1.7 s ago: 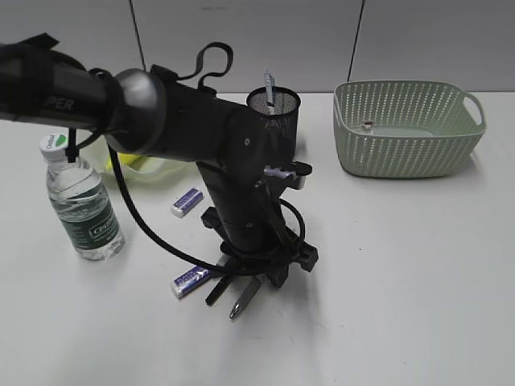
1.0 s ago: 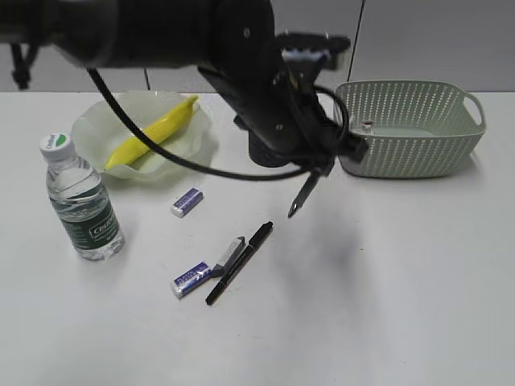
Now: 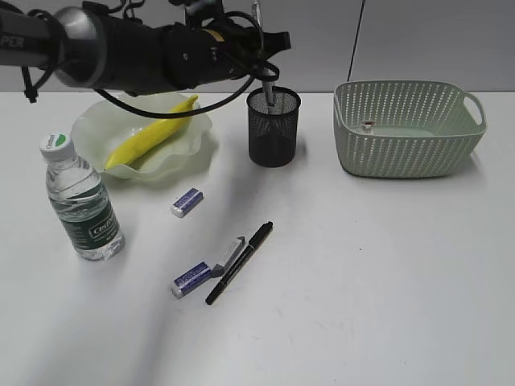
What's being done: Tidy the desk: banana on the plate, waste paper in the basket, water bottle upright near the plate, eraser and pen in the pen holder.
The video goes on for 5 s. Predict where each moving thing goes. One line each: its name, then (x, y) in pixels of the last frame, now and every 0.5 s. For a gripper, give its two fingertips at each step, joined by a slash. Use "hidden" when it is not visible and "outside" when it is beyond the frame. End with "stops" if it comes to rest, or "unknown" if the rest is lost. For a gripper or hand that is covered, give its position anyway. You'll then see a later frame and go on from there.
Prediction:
silver-gray pen: (263, 52) (273, 101) (277, 116) (277, 115) (277, 115) (277, 115) (277, 115) (277, 115) (277, 115) hidden hidden
robot's left gripper: (263, 54)/(268, 52) (259, 77)/(270, 75) (250, 39)/(285, 30) outside outside outside stops
robot's right gripper: outside outside outside outside outside outside outside (325, 148)/(363, 154) (274, 193)/(307, 204) (250, 204)/(275, 219) (253, 220)/(276, 235)

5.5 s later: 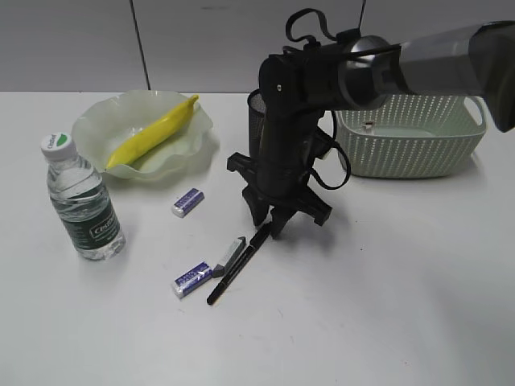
black marker pen: (240, 263) (249, 266) (259, 269) (266, 165) (272, 61) (275, 66) (278, 105) (279, 116) stops
robot's right gripper: (261, 222)/(275, 232) (258, 227)/(271, 235) (275, 231)/(283, 234) (296, 99)/(306, 100) outside (251, 26)/(260, 23) (257, 35)/(272, 32) (273, 41)/(300, 37) (311, 45)/(345, 34) (370, 113)/(399, 99) outside

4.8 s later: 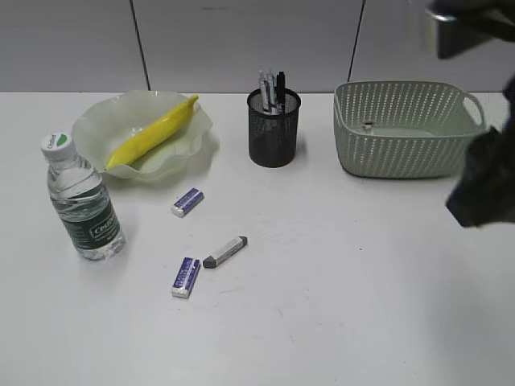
blue and white eraser: (186, 277) (186, 277) (186, 277) (186, 277) (186, 277) hidden hidden hidden (276, 72) (265, 75) hidden
robot's left gripper: outside outside outside (35, 226)/(62, 231) (167, 251)/(195, 259) (173, 266)/(203, 279) (174, 281)/(186, 287) (237, 166)/(250, 167) (280, 77)/(292, 76) (259, 91)/(270, 90) (270, 98)/(281, 97)
robot's right gripper: (454, 201)/(483, 184) outside outside stops

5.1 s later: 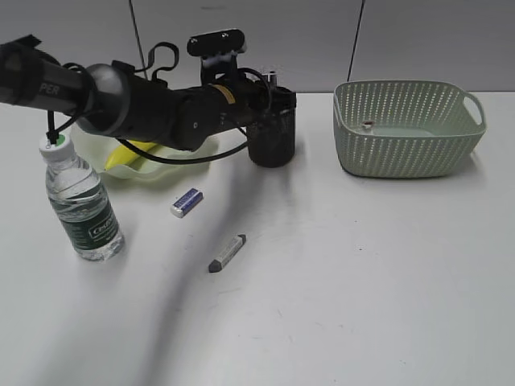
blue and white eraser: (187, 202) (187, 202) (187, 202) (187, 202) (187, 202) (187, 202) (187, 202) (187, 202) (187, 202) (192, 201) (199, 199)
robot's left gripper: (268, 101)/(278, 99) (264, 89)/(285, 87) (238, 18)/(265, 16) (39, 26)/(76, 34) outside stops
robot's right gripper: outside outside outside outside outside outside (412, 143)/(438, 123) (224, 131)/(258, 115) (171, 185)/(208, 167) (173, 203)/(204, 181) (174, 211)/(202, 189)

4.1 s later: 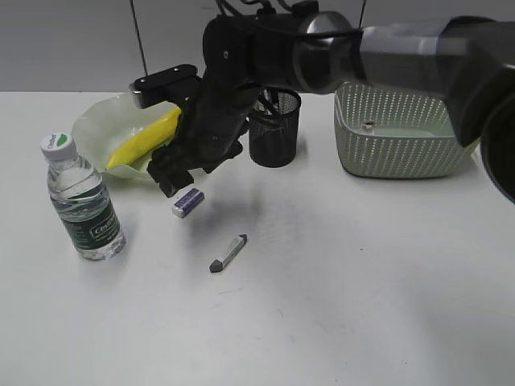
blue and white eraser: (187, 202) (194, 200) (200, 199) (207, 197) (249, 128) (282, 75) (274, 92) (275, 103) (273, 134) stops
robot's right gripper: (169, 188)/(204, 169) (172, 203)/(203, 180) (176, 207)/(199, 190) (189, 210)/(212, 191) (239, 94)/(268, 78) (261, 74)/(289, 67) (256, 91)/(283, 83) (259, 92)/(287, 84) (257, 83)/(293, 72) (309, 45)/(353, 32) (471, 104)/outside

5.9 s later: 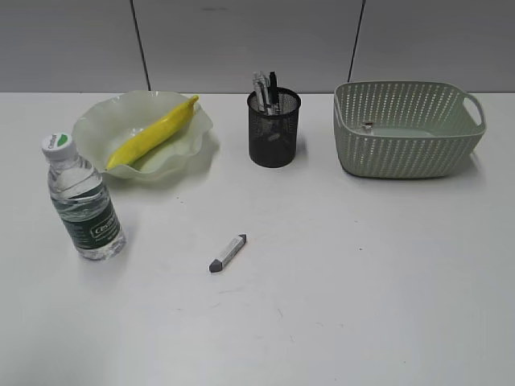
gray and white eraser: (228, 253) (228, 253) (228, 253) (228, 253) (245, 217) hidden hidden hidden (282, 114) stops
robot's left gripper: outside (162, 187)/(180, 196) (239, 213)/(265, 229) (225, 249)/(243, 264) (253, 212)/(257, 215) (287, 57)/(292, 58) (284, 83)/(289, 84) (275, 83)/(298, 84) (244, 7)/(274, 10) outside outside

